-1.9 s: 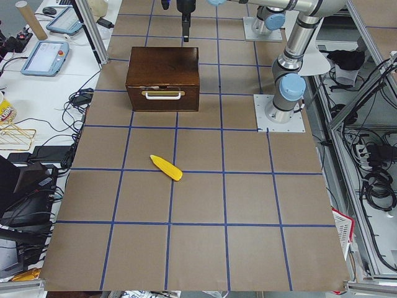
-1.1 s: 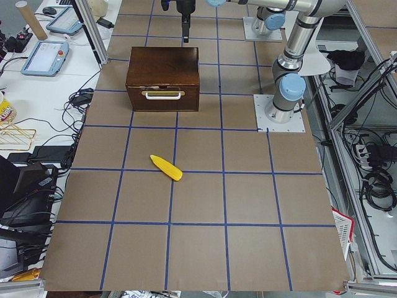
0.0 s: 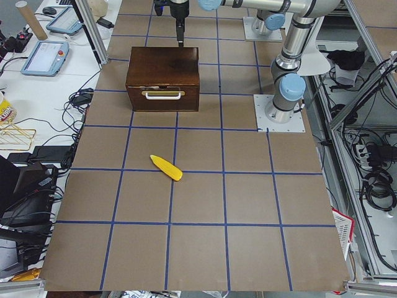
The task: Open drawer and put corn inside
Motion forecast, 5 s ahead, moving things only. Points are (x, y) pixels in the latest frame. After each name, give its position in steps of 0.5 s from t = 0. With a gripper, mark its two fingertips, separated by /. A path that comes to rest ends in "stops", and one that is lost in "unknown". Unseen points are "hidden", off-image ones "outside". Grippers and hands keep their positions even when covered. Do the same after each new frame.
robot's left gripper: (181, 47)/(182, 35) (173, 68)/(175, 54) (166, 91)/(170, 76) (164, 105)/(167, 89) (165, 108)/(167, 91) (165, 110)/(167, 93) (165, 112)/(166, 95) (165, 111)/(165, 94) (164, 112)/(164, 95) (164, 113)/(164, 97) (161, 115)/(162, 99)

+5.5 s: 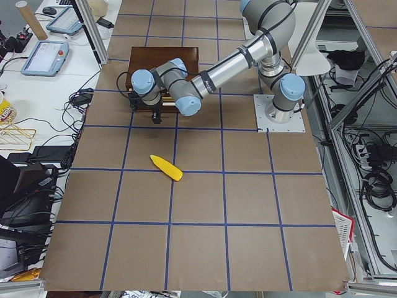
yellow corn cob: (167, 168) (167, 168) (167, 168) (167, 168) (167, 168) (167, 168) (167, 168) (167, 168) (167, 168) (164, 163) (159, 155)
wooden drawer with white handle: (163, 91) (163, 96) (163, 99) (163, 102) stops
robot's left gripper: (160, 121)/(161, 104) (161, 127)/(161, 110) (162, 129)/(162, 112) (163, 133)/(162, 116) (162, 135)/(161, 118) (161, 146)/(164, 129) (164, 163)/(170, 146) (164, 177)/(173, 161) (167, 180)/(176, 165) (169, 177)/(174, 169) (167, 174)/(171, 167)

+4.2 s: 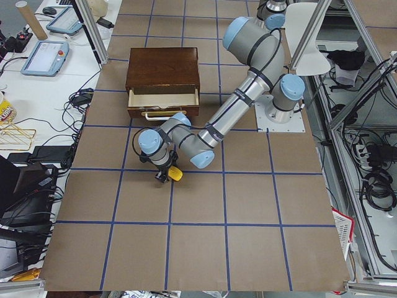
yellow corn cob: (167, 168) (163, 161) (158, 153) (153, 140) (152, 110) (152, 95) (153, 91) (157, 96) (162, 103) stops
robot's left gripper: (168, 180)/(175, 167) (169, 177)/(173, 170) (165, 171)/(169, 164) (157, 146)/(160, 141) (158, 114)/(159, 109) (160, 95)/(160, 91) (162, 95)/(161, 90) (164, 97)/(163, 92) (164, 101)/(161, 87) (163, 95)/(160, 81) (165, 74)/(163, 59)

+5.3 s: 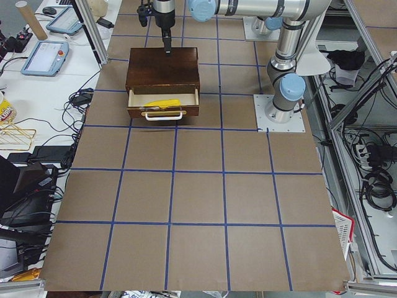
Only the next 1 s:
robot's left gripper: (168, 58)/(166, 44) (177, 42)/(178, 30) (181, 43)/(182, 31)

